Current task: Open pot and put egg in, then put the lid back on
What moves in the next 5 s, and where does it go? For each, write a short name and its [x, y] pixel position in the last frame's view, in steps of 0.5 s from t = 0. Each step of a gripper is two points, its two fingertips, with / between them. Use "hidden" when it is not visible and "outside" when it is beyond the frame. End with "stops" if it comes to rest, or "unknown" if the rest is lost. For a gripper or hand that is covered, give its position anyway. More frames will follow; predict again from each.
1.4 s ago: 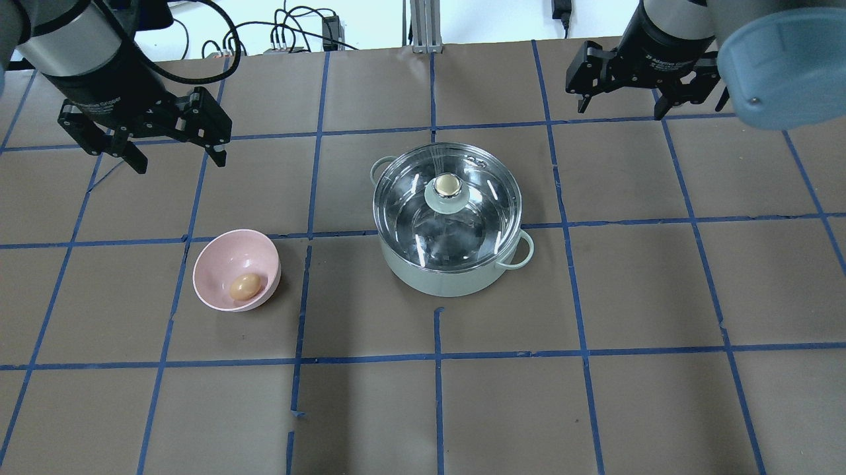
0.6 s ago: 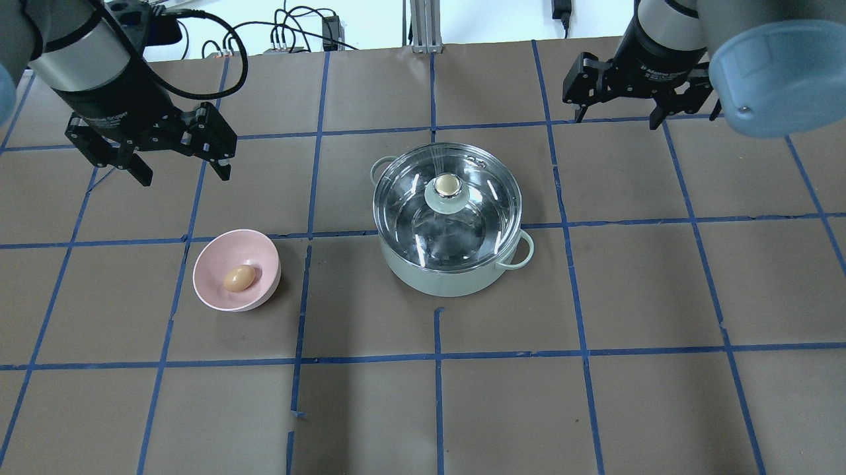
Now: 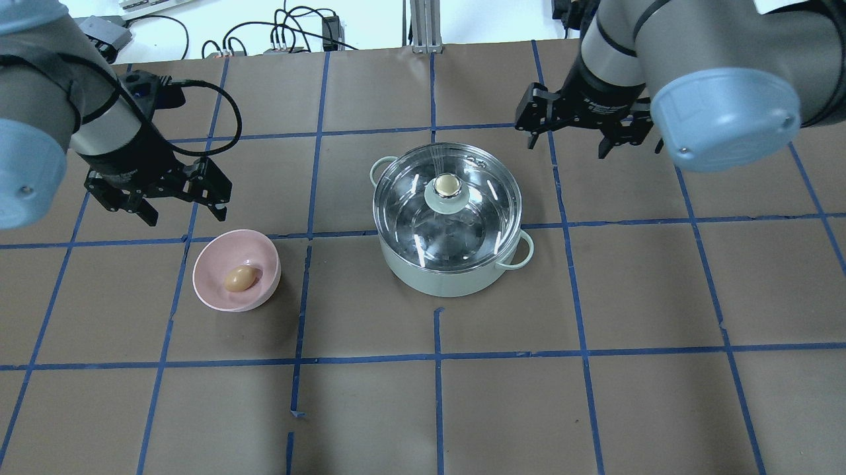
glass pot lid: [448, 207] [448, 207] [448, 207] [448, 207] [448, 206] [448, 204] [453, 195] [496, 163] [566, 132] [616, 127] [637, 128]
robot's left gripper: [163, 222]/[226, 217] [191, 249]/[244, 250] [212, 250]/[259, 259] [217, 247]/[261, 261] [225, 261]/[265, 280] [229, 266]/[265, 290] [231, 268]/[267, 292] [233, 268]/[268, 291] [235, 267]/[270, 288] [239, 273]/[268, 289] [240, 273]/[267, 288]
robot's right gripper: [536, 142]/[600, 151] [456, 164]/[515, 176] [429, 176]/[485, 187] [422, 179]/[476, 181] [431, 190]/[472, 190] [435, 180]/[464, 179] [438, 173]/[468, 173] [479, 133]/[510, 135] [557, 98]/[590, 100] [608, 96]/[640, 96] [629, 97]/[661, 98]

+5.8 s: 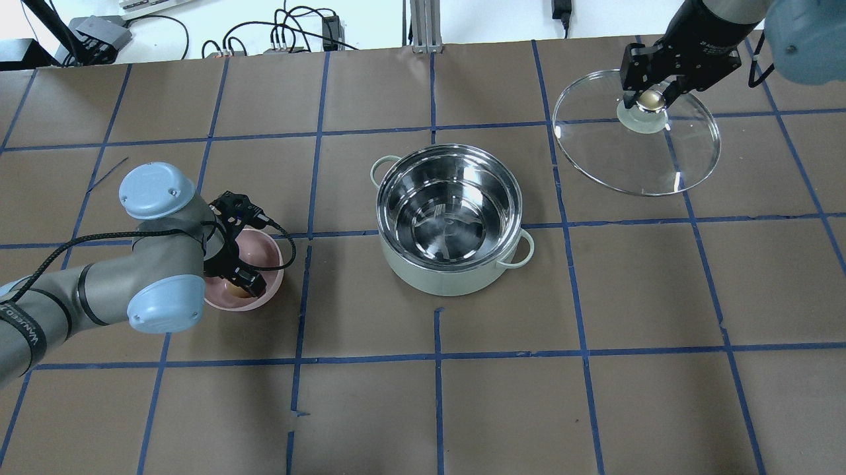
brown egg: [241, 286] [242, 281] [242, 281] [239, 277] [235, 272] [242, 251] [256, 218] [323, 183] [388, 182] [411, 198] [416, 211]
robot's left gripper: [231, 275]/[261, 292] [238, 278]/[257, 289] [238, 279]/[257, 290] [236, 276]/[256, 287] [232, 272]/[253, 283] [231, 259]/[253, 269] [250, 220]/[275, 226] [317, 184]/[345, 185] [387, 186]/[415, 185] [400, 205]/[428, 204] [409, 208]/[436, 208]

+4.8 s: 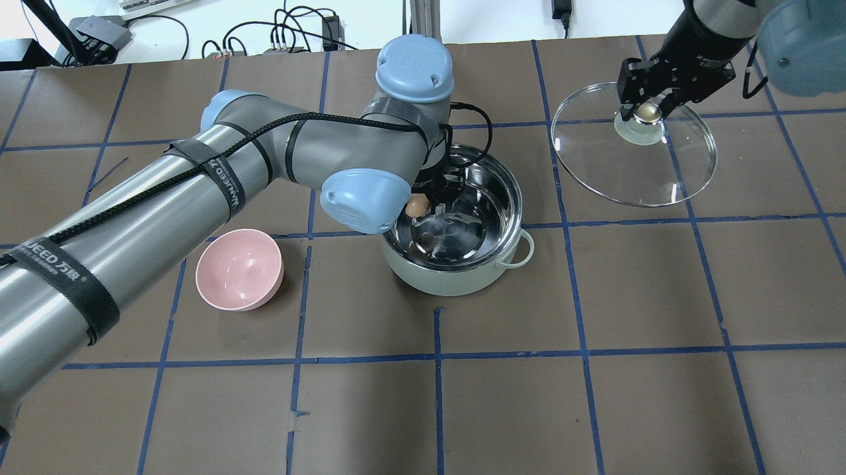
glass pot lid: [633, 144] [633, 144] [628, 141] [565, 147] [483, 176] [453, 197] [443, 203] [446, 203] stops
brown egg: [416, 206] [416, 222] [410, 226] stops
robot's left gripper: [406, 209]/[433, 209] [401, 199]/[441, 200] [303, 157]/[363, 153] [185, 169]/[254, 159] [166, 171]/[239, 162] [159, 172]/[233, 166] stops
robot's right gripper: [626, 114]/[658, 114] [626, 114]/[658, 114] [622, 110]/[654, 111] [557, 115]/[590, 119] [466, 144]/[498, 148] [444, 172]/[474, 175] [433, 176]/[463, 179] [436, 177]/[466, 180] [438, 176]/[468, 179] stops

